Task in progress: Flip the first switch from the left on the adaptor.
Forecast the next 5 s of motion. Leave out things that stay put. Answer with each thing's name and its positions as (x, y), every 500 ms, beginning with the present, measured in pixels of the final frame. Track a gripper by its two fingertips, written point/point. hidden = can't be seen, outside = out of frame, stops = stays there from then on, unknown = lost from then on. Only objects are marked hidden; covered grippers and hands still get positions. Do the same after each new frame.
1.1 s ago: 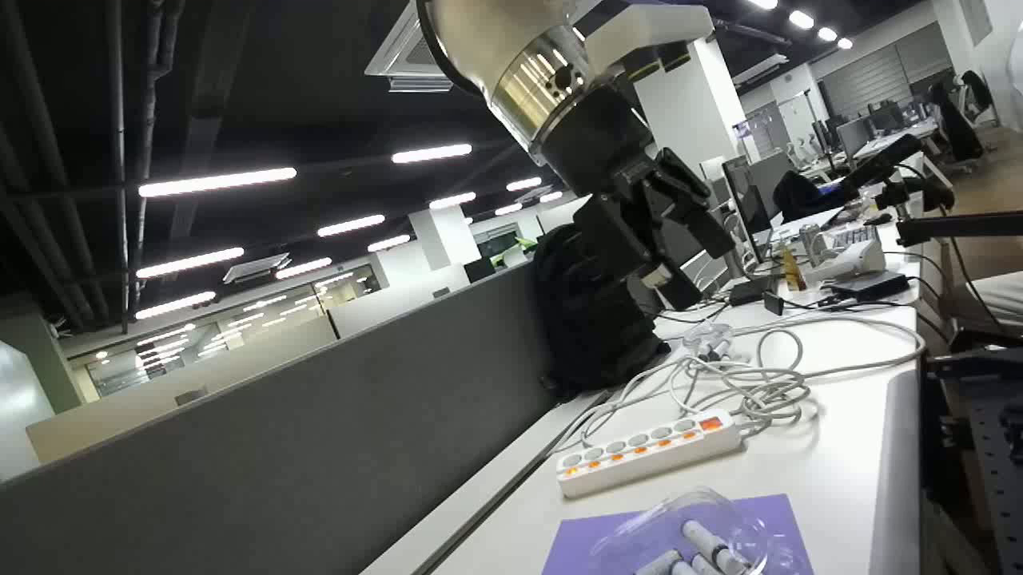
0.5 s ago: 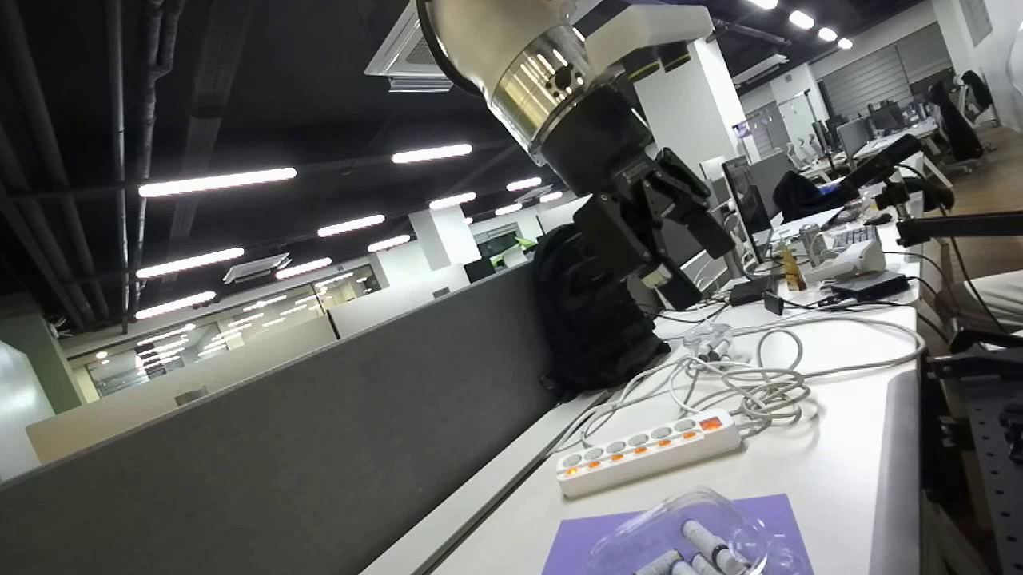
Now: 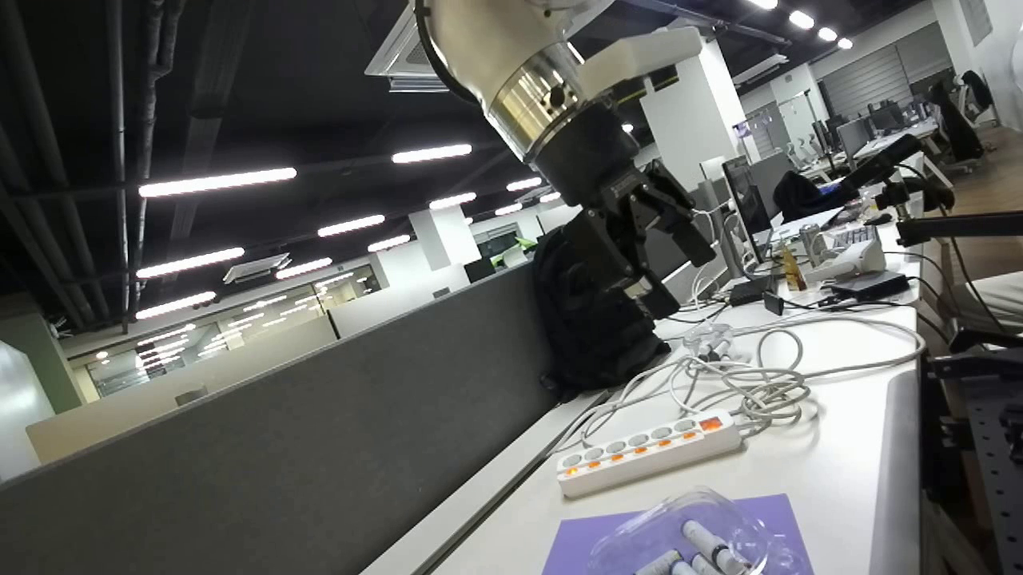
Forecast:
black robot gripper: (670, 313)/(705, 262) (577, 358)/(628, 337) (566, 369)/(613, 353) (560, 378)/(602, 365) (555, 387)/(591, 377) (547, 406)/(559, 403) (547, 433)/(551, 431) (554, 447)/(559, 445) (562, 461)/(566, 460) (564, 470)/(569, 468) (567, 475)/(572, 474)

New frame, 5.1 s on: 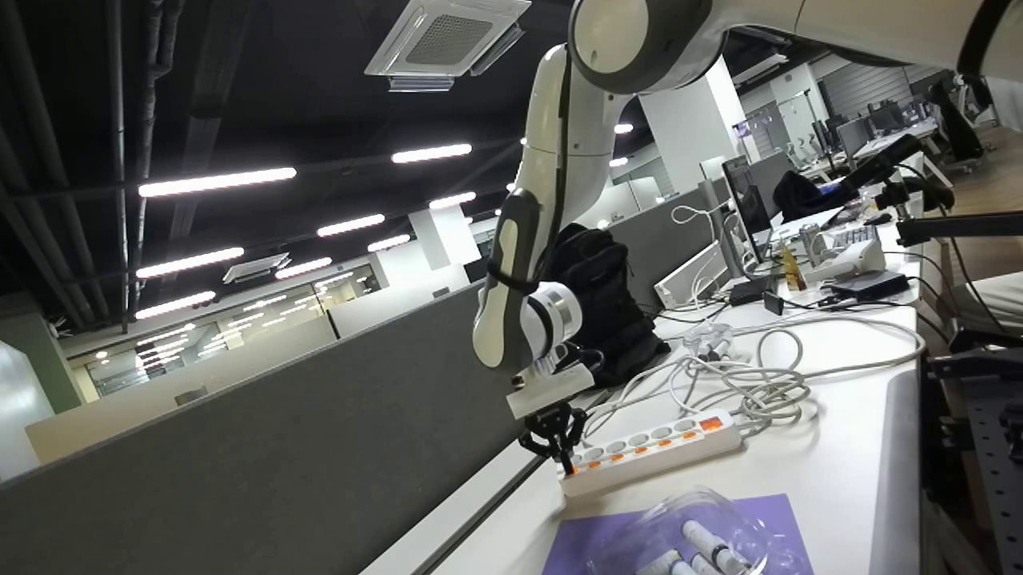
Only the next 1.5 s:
white power strip with orange switches: (649, 454) (658, 451) (667, 448) (676, 446)
black robot gripper: (567, 476)/(572, 474) (576, 472)/(582, 471) (585, 467)/(591, 467) (593, 463)/(599, 463)

